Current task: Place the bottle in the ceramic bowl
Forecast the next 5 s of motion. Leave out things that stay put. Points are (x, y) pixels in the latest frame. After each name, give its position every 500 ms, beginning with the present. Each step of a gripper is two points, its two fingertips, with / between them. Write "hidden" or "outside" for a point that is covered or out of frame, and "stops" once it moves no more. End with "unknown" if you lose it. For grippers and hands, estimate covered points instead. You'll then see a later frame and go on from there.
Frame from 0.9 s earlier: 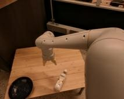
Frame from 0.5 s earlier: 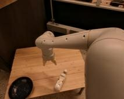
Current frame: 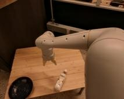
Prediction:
white labeled bottle: (61, 81) (61, 81) (61, 81) (61, 81) (61, 81) (61, 81) (61, 82) (62, 83) (60, 83) (57, 82) (49, 76)
robot's right gripper: (44, 64)/(56, 63) (44, 64)/(56, 63) (44, 64)/(56, 63) (47, 64)/(59, 65) (54, 66)/(66, 69) (59, 68)/(69, 72) (60, 71)/(70, 75) (61, 73)/(69, 77) (64, 74)/(66, 75) (62, 72)/(62, 72) (53, 64)/(54, 65)

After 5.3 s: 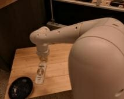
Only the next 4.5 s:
white labeled bottle: (41, 72) (33, 75) (25, 78) (20, 81) (20, 83) (20, 88) (21, 88) stops
robot's right gripper: (44, 61)/(45, 61) (29, 60)/(30, 60) (22, 63)/(23, 63) (12, 69)/(23, 66) (8, 73)/(25, 67) stops

